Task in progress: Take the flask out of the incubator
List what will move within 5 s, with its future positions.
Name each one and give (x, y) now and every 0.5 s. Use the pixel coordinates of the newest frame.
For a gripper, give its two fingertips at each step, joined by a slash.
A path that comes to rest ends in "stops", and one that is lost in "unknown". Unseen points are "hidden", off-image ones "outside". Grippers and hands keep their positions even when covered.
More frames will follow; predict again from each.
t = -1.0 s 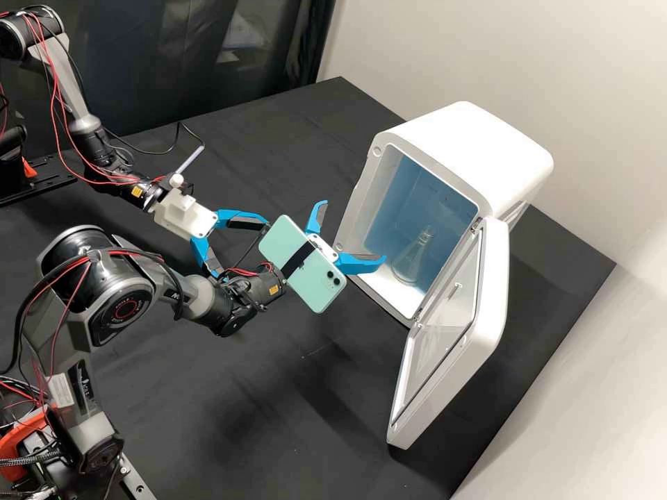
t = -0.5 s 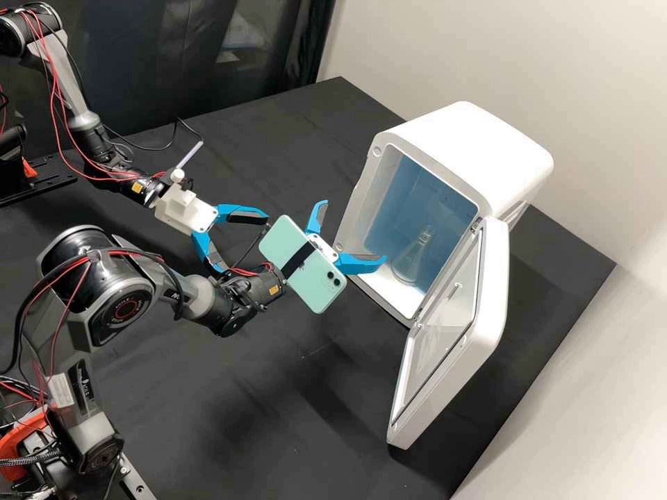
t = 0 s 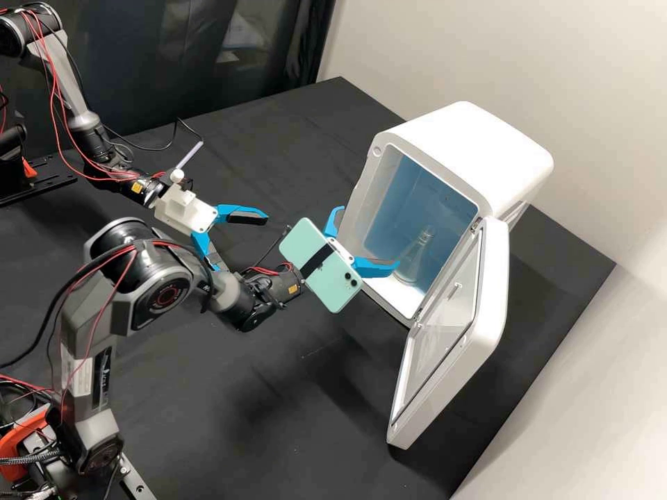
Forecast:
right gripper: (344, 207)/(400, 261) (362, 210)/(417, 262) (371, 211)/(424, 262) (377, 213)/(429, 260) (383, 215)/(434, 260) (390, 219)/(440, 265) (398, 224)/(445, 269) (402, 228)/(449, 273) (405, 232)/(451, 277) (407, 228)/(451, 271) (411, 225)/(447, 260)

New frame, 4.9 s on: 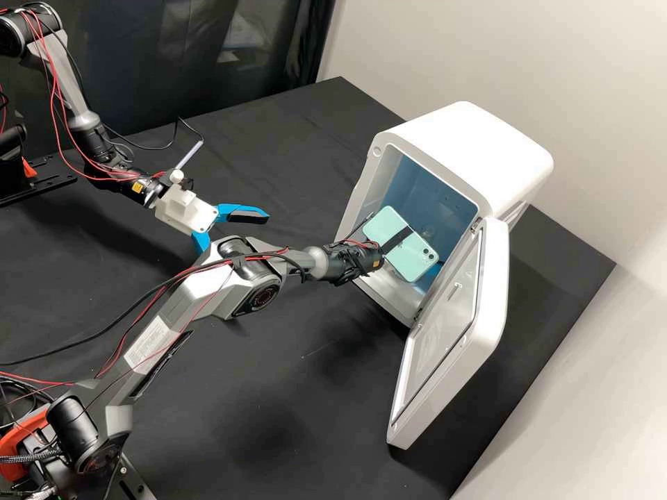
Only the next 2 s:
right gripper: (410, 223)/(449, 261) (416, 232)/(441, 257) (418, 236)/(437, 255) stops

